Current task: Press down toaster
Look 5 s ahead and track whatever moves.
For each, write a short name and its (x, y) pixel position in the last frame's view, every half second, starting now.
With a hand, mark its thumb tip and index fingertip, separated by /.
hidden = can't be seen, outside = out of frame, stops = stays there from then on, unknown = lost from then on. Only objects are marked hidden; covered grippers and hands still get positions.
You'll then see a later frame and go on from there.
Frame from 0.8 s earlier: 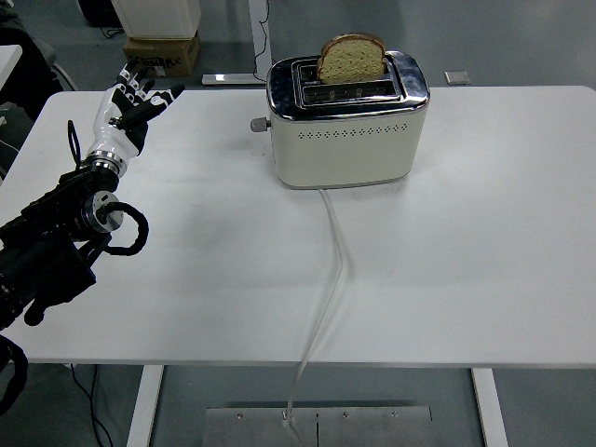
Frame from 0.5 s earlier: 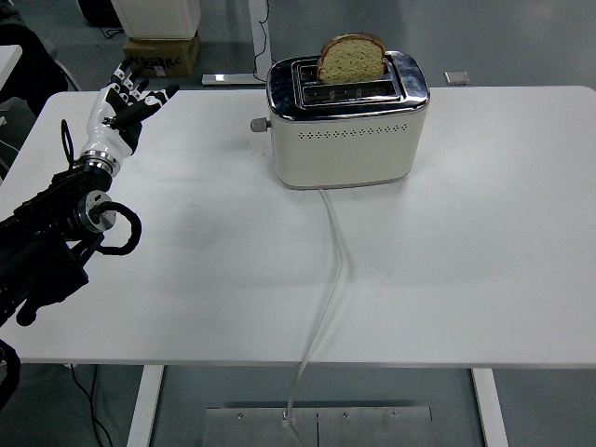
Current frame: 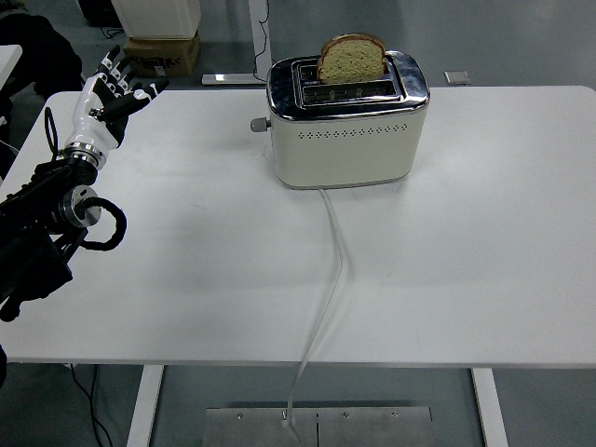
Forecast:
slice of bread: (352, 63) (352, 63) (352, 63) (352, 63) (352, 63) (352, 63) (352, 63) (352, 64) (352, 66) (353, 73) (353, 82)
gray toaster lever: (260, 124) (260, 124) (260, 124) (260, 124) (260, 124) (260, 124) (260, 124) (260, 124) (261, 126) (263, 132) (264, 142)
black and white robot hand: (168, 81)/(118, 47) (172, 130)/(141, 72) (170, 166)/(161, 91) (191, 180)/(201, 98) (216, 188)/(233, 108) (223, 191)/(239, 113) (237, 192)/(252, 114) (242, 195)/(257, 119) (243, 199)/(258, 123) (248, 203)/(261, 128) (252, 214)/(264, 139)

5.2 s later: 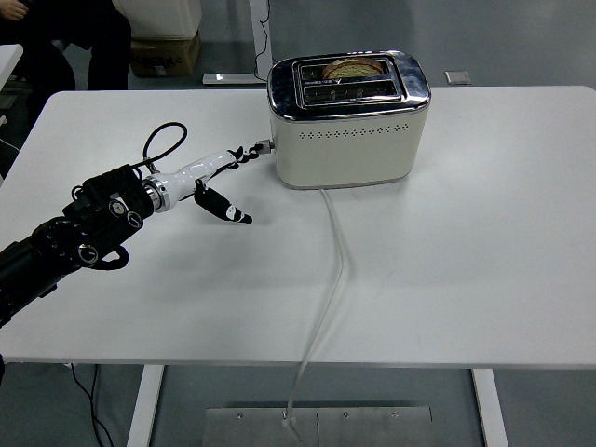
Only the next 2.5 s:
slice of bread: (352, 86) (348, 66) stops
gray toaster lever: (264, 146) (261, 128) stops
black and white robot hand: (251, 221)/(264, 145) (248, 225)/(256, 154) (225, 199)/(221, 130) (189, 133)/(161, 73) (153, 88)/(111, 52) (132, 80)/(88, 58)

